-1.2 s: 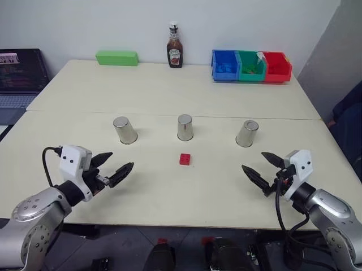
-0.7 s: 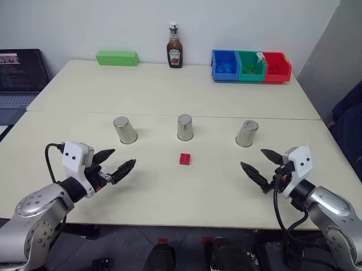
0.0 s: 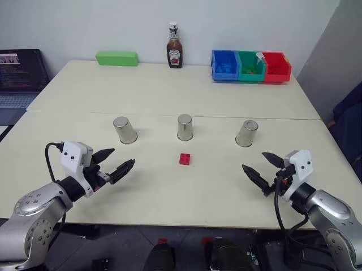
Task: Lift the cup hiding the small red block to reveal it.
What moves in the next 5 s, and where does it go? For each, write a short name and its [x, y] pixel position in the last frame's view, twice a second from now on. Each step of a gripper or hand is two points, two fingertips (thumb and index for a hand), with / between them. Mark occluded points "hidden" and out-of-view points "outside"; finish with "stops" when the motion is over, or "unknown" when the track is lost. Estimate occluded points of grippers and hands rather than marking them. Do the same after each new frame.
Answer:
steel cup: [185, 128] [185, 128] [185, 134] [184, 157] [180, 142] [148, 122] [125, 129] stops
steel cup: [125, 130] [125, 130] [125, 130] [125, 130] [131, 131] [160, 132] [181, 129] stops
left gripper: [135, 160]/[115, 149] [135, 160]/[115, 149] [135, 159]/[116, 148] [136, 158]/[116, 147] [135, 157]/[116, 146] [137, 156]/[117, 145] [133, 158]/[113, 147] [127, 160]/[106, 151] [127, 150]/[105, 143] [131, 133]/[108, 129] [132, 126]/[110, 123]
right gripper: [242, 164]/[262, 152] [242, 164]/[262, 152] [242, 164]/[263, 153] [241, 164]/[262, 153] [241, 163]/[261, 151] [241, 163]/[261, 150] [240, 163]/[261, 151] [239, 164]/[259, 151] [230, 167]/[246, 150] [216, 170]/[229, 147] [216, 170]/[230, 148]
hand on the left: outside outside [198, 132]/[174, 127] [194, 161]/[174, 164] [189, 147]/[171, 147] [157, 128]/[139, 119] [196, 125]/[181, 115] [287, 103]/[281, 100] outside outside outside
hand on the right: outside outside [278, 115]/[276, 124] [222, 118]/[215, 126] [135, 114]/[117, 116] [157, 121]/[149, 128] [176, 117]/[170, 126] outside outside outside outside

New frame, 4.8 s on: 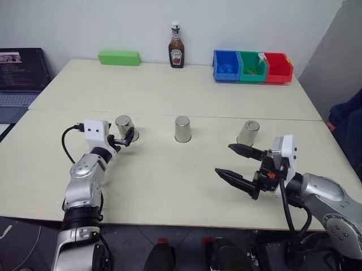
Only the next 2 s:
steel cup: [126, 129] [122, 126] [116, 123] [108, 133] [101, 143]
left gripper: [134, 127]/[111, 124] [129, 123]/[108, 121] [124, 118]/[104, 117] [116, 128]/[96, 128] [109, 139]/[88, 140]

